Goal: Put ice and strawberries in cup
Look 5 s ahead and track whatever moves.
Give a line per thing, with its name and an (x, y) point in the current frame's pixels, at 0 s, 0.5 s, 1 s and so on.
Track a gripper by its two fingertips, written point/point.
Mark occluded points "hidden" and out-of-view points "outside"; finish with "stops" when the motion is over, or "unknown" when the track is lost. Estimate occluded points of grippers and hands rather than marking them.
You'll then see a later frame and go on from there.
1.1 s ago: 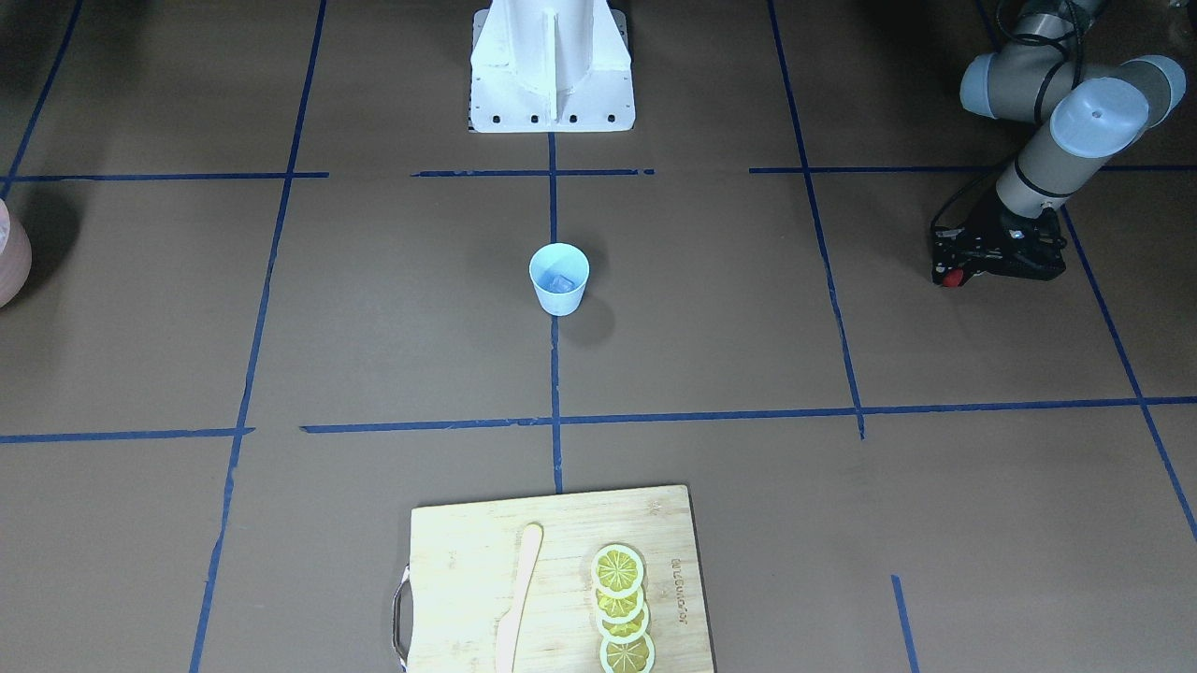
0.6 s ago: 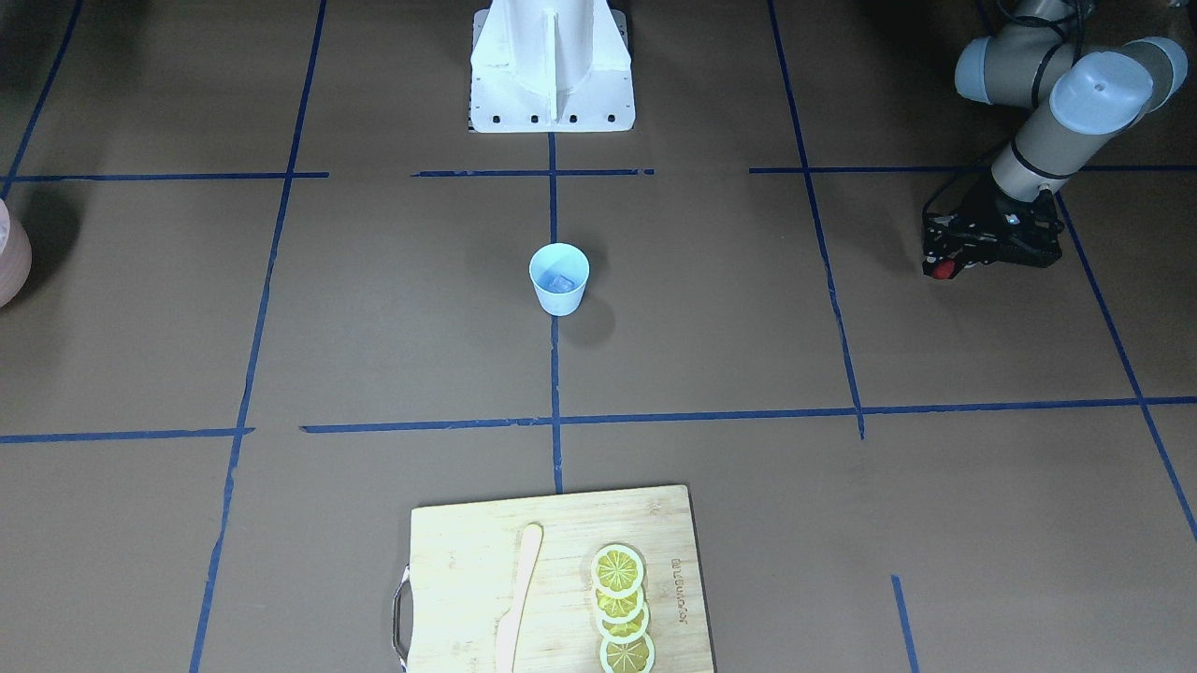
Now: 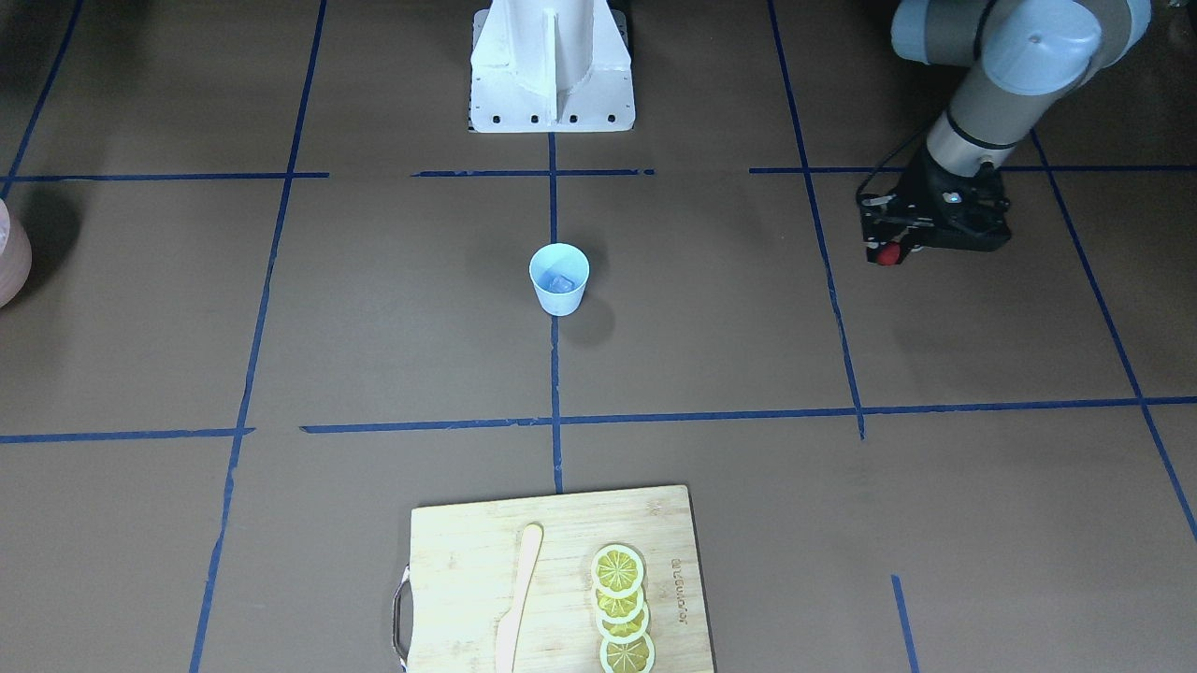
red strawberry: (890, 252) (760, 254) (629, 255) (558, 263) (554, 275) (561, 287) stops
black robot gripper: (875, 256)/(903, 254) (745, 257)/(773, 255) (615, 258)/(642, 256) (545, 265)/(571, 262) (544, 267)/(571, 264) (557, 250)/(588, 252) (726, 254)/(754, 253) (957, 266)/(979, 258) outside outside outside

